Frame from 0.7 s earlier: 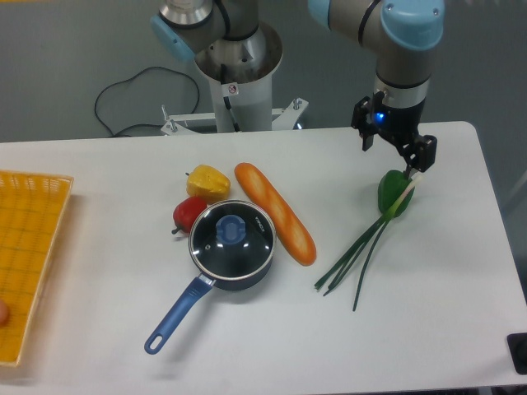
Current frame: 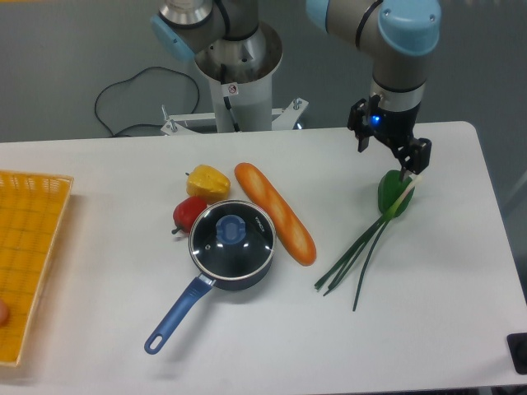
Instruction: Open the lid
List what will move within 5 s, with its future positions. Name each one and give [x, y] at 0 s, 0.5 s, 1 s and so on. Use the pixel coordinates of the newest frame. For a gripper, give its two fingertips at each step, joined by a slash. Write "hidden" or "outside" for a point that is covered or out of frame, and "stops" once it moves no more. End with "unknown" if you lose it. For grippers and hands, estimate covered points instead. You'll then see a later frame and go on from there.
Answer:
gripper: [405, 176]/[366, 150] [391, 183]/[354, 156] [370, 197]/[333, 171] [357, 211]/[320, 185] [324, 228]/[292, 198] [298, 239]/[269, 206] [271, 250]/[245, 215] [260, 249]/[236, 215] [258, 245]/[233, 211] [253, 247]/[228, 213] [246, 249]/[221, 215]

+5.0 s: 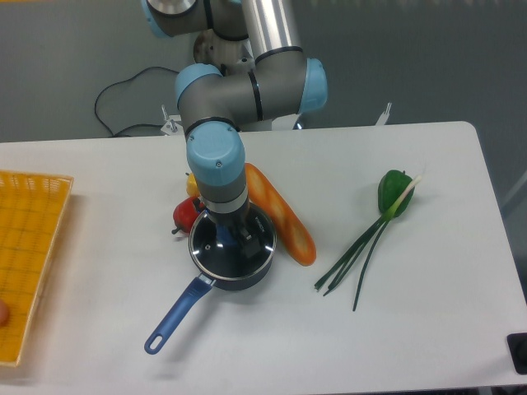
glass lid with blue knob: [232, 239] [233, 239] [234, 239] [236, 241] [238, 240] [253, 238] [281, 237] [305, 234] [319, 232] [323, 231] [324, 231]
gripper: [246, 249]/[221, 215] [247, 251]/[223, 217] [246, 247]/[226, 219] [246, 245]/[228, 221] [246, 244]/[228, 219] [262, 240]/[242, 216] [291, 240]/[272, 215] [323, 236]/[304, 210] [335, 234]/[315, 209] stops

